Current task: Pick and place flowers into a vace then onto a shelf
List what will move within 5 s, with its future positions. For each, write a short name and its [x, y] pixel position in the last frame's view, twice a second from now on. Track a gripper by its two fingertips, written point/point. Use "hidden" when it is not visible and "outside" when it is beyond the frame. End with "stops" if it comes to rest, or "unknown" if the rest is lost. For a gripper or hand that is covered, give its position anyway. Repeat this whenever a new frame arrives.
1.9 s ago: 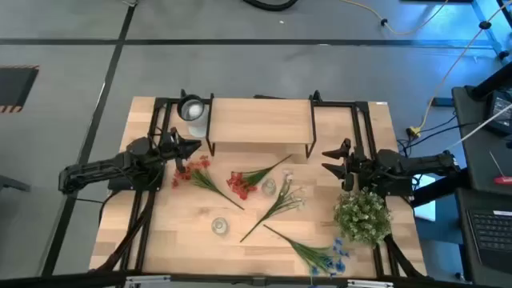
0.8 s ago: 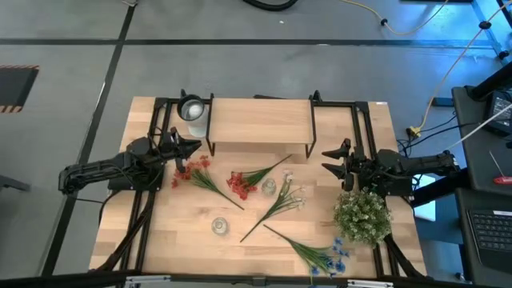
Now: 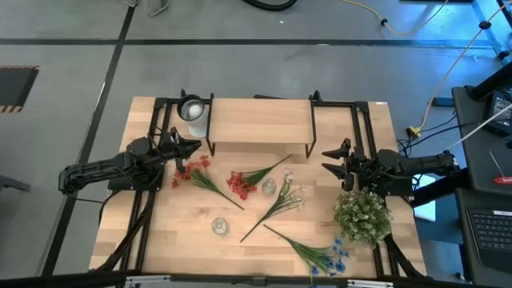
robot's left gripper: [201, 142]/[202, 144] [201, 142]/[202, 144] [201, 142]/[202, 144] [199, 135]/[199, 136] [198, 134]/[199, 136] [198, 134]/[199, 136] [199, 142]/[198, 150] [211, 160]/[208, 168] [212, 174]/[208, 181] [213, 178]/[210, 185] [210, 186]/[206, 192]
robot's right gripper: [322, 164]/[323, 154] [322, 161]/[323, 152] [323, 159]/[323, 151] [324, 151]/[326, 144] [326, 145]/[328, 140] stops

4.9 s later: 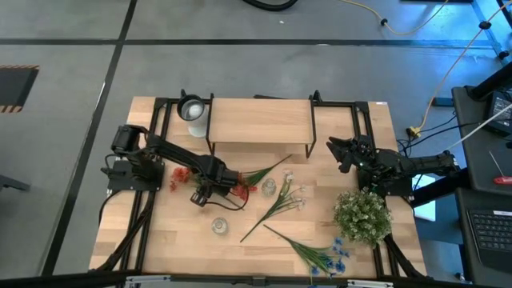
coral red flower bunch: [197, 179] [197, 181] [190, 170] [196, 159] [207, 161] [207, 168] [206, 173] [207, 177] [208, 182] stops
small clear glass vase: [220, 226] [220, 226] [220, 226] [220, 226] [220, 226] [220, 226] [217, 226] [213, 225] [209, 225] stops
robot's left gripper: [211, 185]/[207, 192] [209, 186]/[207, 189] [204, 181]/[204, 181] [207, 176]/[207, 176] [219, 174]/[218, 174] [215, 191]/[214, 190] [214, 189]/[214, 188] [214, 195]/[213, 195] [210, 201]/[209, 199] stops

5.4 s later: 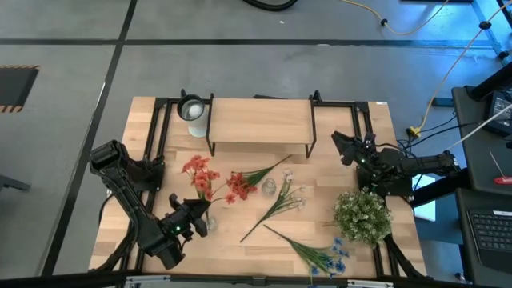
coral red flower bunch: [206, 181] [205, 186] [206, 193] [206, 196] [205, 193] stops
robot's left gripper: [210, 201]/[208, 199] [211, 205]/[206, 202] [213, 209]/[209, 206] [211, 213]/[206, 212] [201, 215]/[196, 217] [199, 229]/[197, 237] [204, 245]/[200, 256] [207, 217]/[205, 228] [213, 188]/[213, 194] [215, 166]/[217, 171] [220, 167]/[221, 172]
robot's right gripper: [332, 135]/[335, 132] [332, 135]/[335, 132] [332, 135]/[335, 132] [332, 135]/[335, 132] [332, 135]/[334, 133] [330, 140]/[331, 136] [333, 143]/[333, 136] [326, 153]/[327, 145] [323, 159]/[323, 151] [315, 167]/[315, 156] [291, 198]/[287, 187]

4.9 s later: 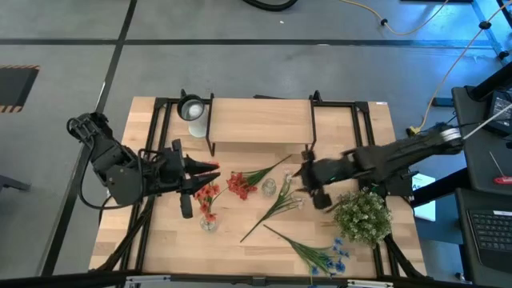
white flower bunch: [281, 203] [281, 203] [280, 204] [284, 197] [286, 182] [276, 148] [269, 149] [270, 146] [269, 146] [259, 139] [229, 135]
textured clear glass vase: [269, 187] [269, 187] [257, 187] stops
robot's left gripper: [219, 167]/[221, 172] [219, 168]/[221, 173] [220, 171]/[221, 176] [220, 171]/[221, 176] [226, 167]/[229, 173] [250, 161]/[253, 167] [259, 155]/[262, 160] [264, 161]/[267, 166] [268, 162]/[268, 163] [262, 152]/[262, 152] [230, 146]/[230, 147]
robot's right gripper: [295, 192]/[292, 180] [283, 210]/[278, 200] [284, 213]/[279, 203] [284, 209]/[283, 207] [293, 180]/[293, 180] [273, 151]/[273, 151] [268, 153]/[268, 153] [266, 152]/[266, 152] [267, 153]/[266, 151] [285, 164]/[284, 153] [301, 172]/[301, 158]

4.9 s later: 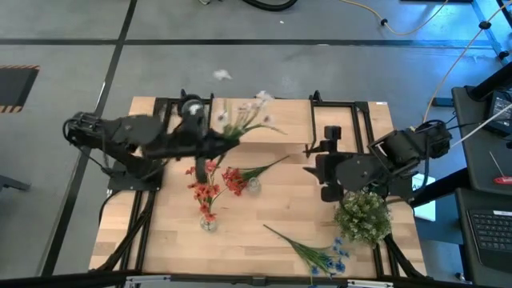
white flower bunch: [234, 126] [210, 169] [187, 174] [157, 194] [158, 200] [163, 203] [174, 206] [188, 209] [198, 213] [203, 219] [203, 219]
robot's left gripper: [239, 141]/[239, 142] [219, 175]/[219, 175] [199, 181]/[199, 181] [181, 207]/[181, 208] [172, 213]/[172, 213] [181, 218]/[181, 218] [189, 216]/[189, 216] [199, 219]/[199, 219] [209, 221]/[209, 221] [212, 224]/[212, 224] [214, 218]/[211, 225]
robot's right gripper: [304, 169]/[304, 155] [289, 190]/[287, 176] [290, 189]/[289, 175] [282, 192]/[282, 178] [274, 196]/[274, 184] stops

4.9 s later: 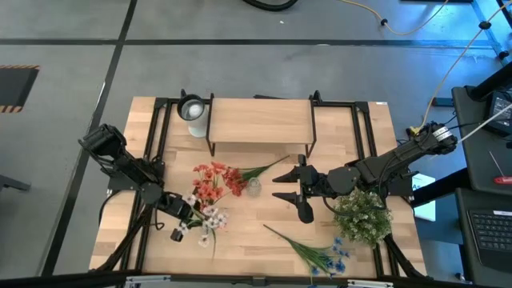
robot's left gripper: [213, 221]/[211, 226] [212, 211]/[208, 224] [200, 206]/[197, 220] [199, 208]/[198, 221] [200, 211]/[198, 223] [201, 212]/[196, 229] [203, 208]/[199, 225] [210, 212]/[207, 229] [211, 211]/[208, 227] [210, 213]/[208, 225] [210, 214]/[209, 222]

